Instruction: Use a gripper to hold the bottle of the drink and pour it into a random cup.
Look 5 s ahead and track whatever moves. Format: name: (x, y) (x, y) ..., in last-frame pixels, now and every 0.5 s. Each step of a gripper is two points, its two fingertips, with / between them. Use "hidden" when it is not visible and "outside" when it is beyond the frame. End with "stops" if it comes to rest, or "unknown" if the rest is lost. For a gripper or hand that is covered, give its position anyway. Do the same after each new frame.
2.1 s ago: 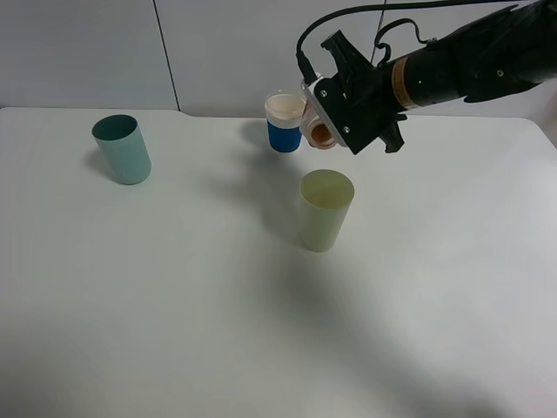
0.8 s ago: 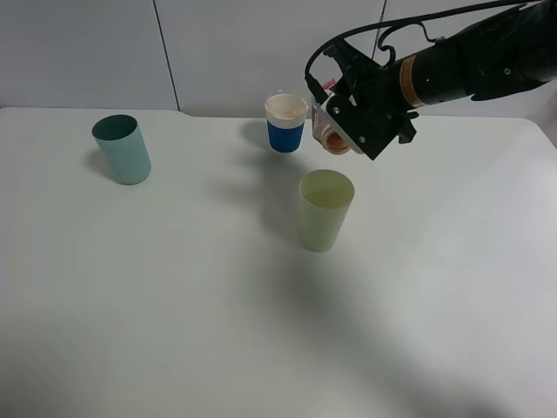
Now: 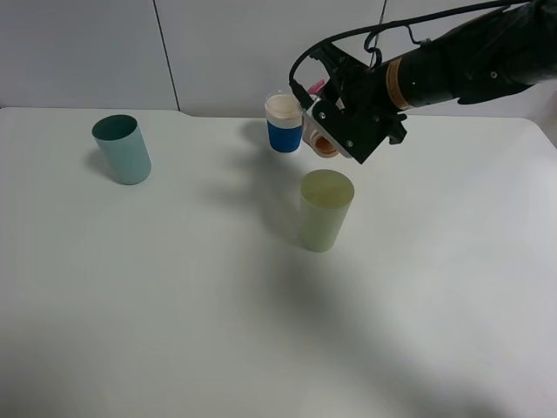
clear plastic drink bottle with pink label: (326, 111) (324, 111) (322, 110) (321, 110) (321, 110) (321, 110) (320, 111) stops
black robot gripper: (346, 118)/(313, 93) (343, 117)/(309, 94) (341, 114)/(305, 95) (340, 113)/(304, 96) (340, 113)/(304, 96) (340, 113)/(303, 96) (339, 113)/(302, 97) (336, 112)/(297, 99) stops

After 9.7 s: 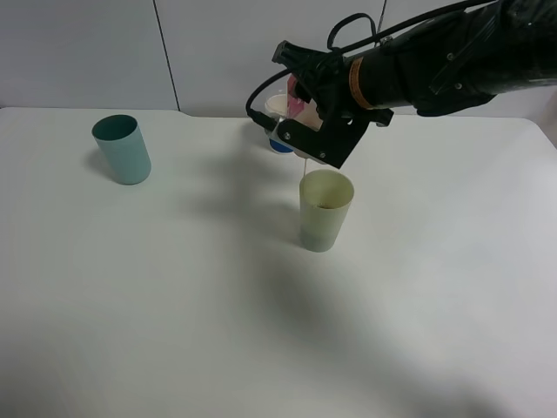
clear plastic drink bottle with pink label: (309, 106) (307, 106) (303, 98) (299, 90) (319, 60) (357, 52) (395, 61) (417, 97) (428, 113) (426, 137) (420, 158)
black robot gripper: (327, 112)/(292, 91) (323, 116)/(294, 88) (314, 116)/(299, 78) (301, 114)/(308, 70) (309, 89)/(337, 49) (334, 72)/(365, 41) (361, 74)/(392, 51) (385, 116)/(416, 92) (402, 132)/(434, 111) (401, 154)/(431, 135) (395, 174)/(424, 156)

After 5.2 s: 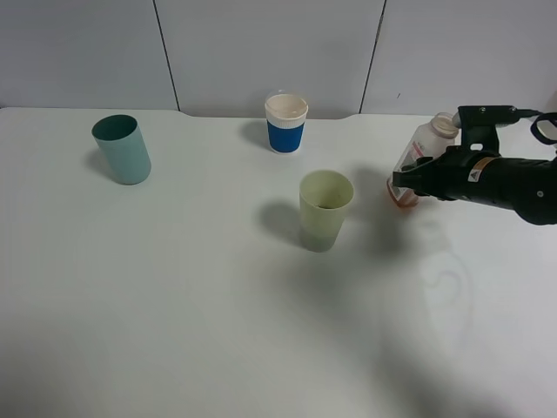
black robot gripper: (394, 179)/(423, 160) (395, 182)/(424, 162) (397, 181)/(424, 160) (406, 150)/(431, 133) (416, 120)/(437, 106) (470, 43)/(488, 27) outside outside outside outside outside

